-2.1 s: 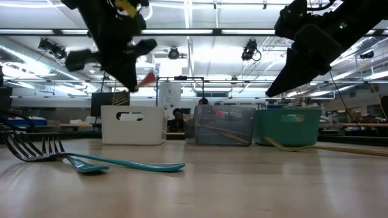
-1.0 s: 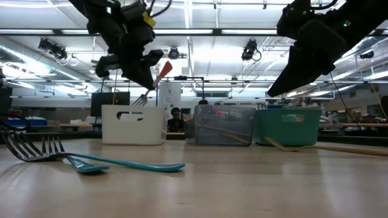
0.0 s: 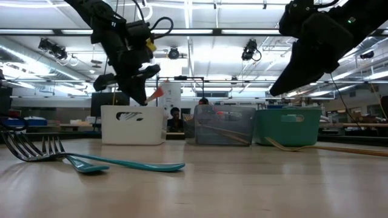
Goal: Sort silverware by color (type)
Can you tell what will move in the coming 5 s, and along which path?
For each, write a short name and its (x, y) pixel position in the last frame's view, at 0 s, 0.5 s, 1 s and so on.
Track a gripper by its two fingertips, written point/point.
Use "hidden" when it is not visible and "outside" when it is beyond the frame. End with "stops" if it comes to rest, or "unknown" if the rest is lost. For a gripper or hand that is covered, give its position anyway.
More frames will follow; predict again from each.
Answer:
robot's left gripper: (145, 105)/(145, 105) (140, 117)/(140, 117) (139, 134)/(138, 134) (139, 133)/(136, 134) (150, 105)/(145, 107) (153, 92)/(147, 93) (147, 83)/(140, 83) (140, 87)/(131, 87) (126, 105)/(115, 105) (136, 88)/(124, 84) (139, 76)/(125, 69)
robot's right gripper: (271, 93)/(272, 95) (271, 93)/(272, 95) (271, 93)/(272, 95) (271, 93)/(272, 95) (272, 93)/(272, 95) (271, 93)/(272, 94) (270, 92)/(271, 94) (268, 90)/(269, 91) (267, 89)/(268, 90) (264, 88)/(265, 89) (263, 87)/(264, 89)

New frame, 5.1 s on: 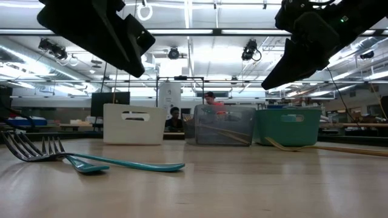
teal-handled fork: (92, 157) (92, 157) (92, 157) (92, 157) (92, 157) (97, 157) (103, 157) stops
teal-handled fork: (72, 159) (72, 159) (72, 159) (75, 158) (78, 158) (80, 158) stops
robot's left gripper: (140, 74)/(126, 67) (133, 108)/(116, 106) (122, 117)/(105, 117) (98, 156)/(79, 159) (100, 158)/(84, 161) (92, 159)/(91, 160) (95, 142)/(95, 142) (108, 118)/(107, 119) (109, 118)/(108, 118) (109, 139)/(99, 141) (107, 156)/(94, 160)

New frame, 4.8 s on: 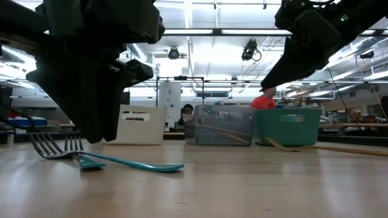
teal-handled fork: (105, 157) (105, 157) (107, 157) (100, 155) (98, 154) (98, 154) (98, 154) (98, 154) (97, 154) (105, 146) (145, 113)
teal-handled fork: (82, 157) (84, 157) (89, 156) (86, 155) (86, 155) (86, 155) (86, 155) (88, 155) stops
robot's left gripper: (111, 140)/(98, 142) (108, 159)/(96, 162) (101, 161)/(101, 161) (96, 155)/(95, 155) (97, 146)/(97, 146) (102, 128)/(102, 128) (81, 139)/(76, 140) (78, 148)/(68, 151) (80, 160)/(71, 162) (71, 155)/(70, 155) (123, 110)/(122, 110)

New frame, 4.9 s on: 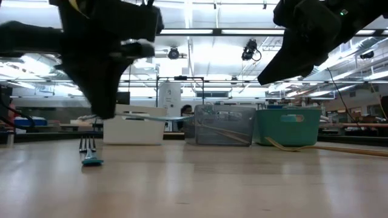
teal-handled fork: (136, 116) (181, 98) (219, 82) (237, 75) (239, 76) (241, 78) (245, 81) (257, 82) (270, 87) (279, 100) hidden
robot's left gripper: (108, 119)/(107, 119) (164, 93)/(164, 93) (202, 84)/(201, 85) (223, 74)/(223, 75) (225, 70)/(224, 70) (232, 61)/(228, 68) (230, 55)/(228, 63) (208, 62)/(204, 69) (206, 56)/(201, 59) (191, 76)/(187, 79) (183, 66)/(180, 66)
robot's right gripper: (259, 81)/(260, 84) (246, 63)/(247, 69) (237, 57)/(238, 69) (235, 68)/(238, 79) (233, 74)/(235, 80) (233, 76)/(233, 76) (246, 94)/(246, 94) (257, 88)/(257, 89) (270, 90)/(270, 90) (282, 102)/(282, 102) (284, 120)/(285, 120)

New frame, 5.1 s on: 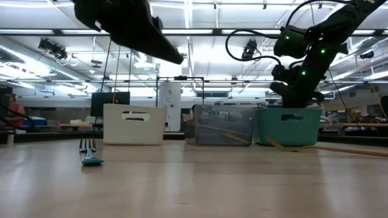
robot's left gripper: (181, 61)/(179, 60) (180, 47)/(178, 43) (179, 48)/(178, 44) (176, 53)/(174, 50) (175, 54)/(173, 52) (171, 59)/(169, 57) (170, 60)/(168, 58) (165, 65)/(163, 63) (159, 72)/(157, 70) (163, 68)/(161, 66) (166, 65)/(165, 61)
robot's right gripper: (283, 120)/(283, 120) (284, 124)/(284, 124) (283, 124)/(284, 124) (291, 127)/(292, 127) (289, 126)/(293, 127) (271, 106)/(275, 107) (259, 83)/(261, 86) (289, 103)/(290, 105) (305, 126)/(307, 128) (334, 133)/(335, 134) (360, 150)/(359, 148)

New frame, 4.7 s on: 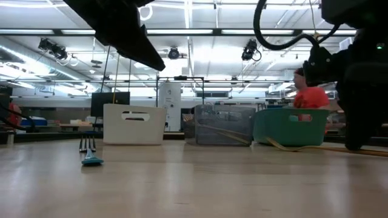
wooden fork: (329, 148) (329, 148) (329, 148) (328, 142) (303, 111) (257, 91) (230, 91) (212, 95) (222, 120) (227, 131) (226, 131)
robot's left gripper: (163, 68)/(162, 65) (169, 61)/(168, 57) (169, 61)/(168, 57) (168, 62)/(167, 58) (187, 36)/(183, 38) (195, 29)/(194, 28) (175, 13)/(173, 9) (172, 24)/(170, 20) (173, 27)/(172, 24) (172, 28)/(171, 25) (169, 31)/(167, 29)
robot's right gripper: (350, 148)/(349, 147) (365, 152)/(364, 150) (383, 160)/(382, 158) (376, 154)/(376, 154) (319, 108)/(319, 109) (268, 99)/(268, 100) (229, 78)/(230, 79) (220, 97)/(220, 97) (224, 121)/(225, 121) (229, 130)/(231, 130) (224, 106)/(230, 108)

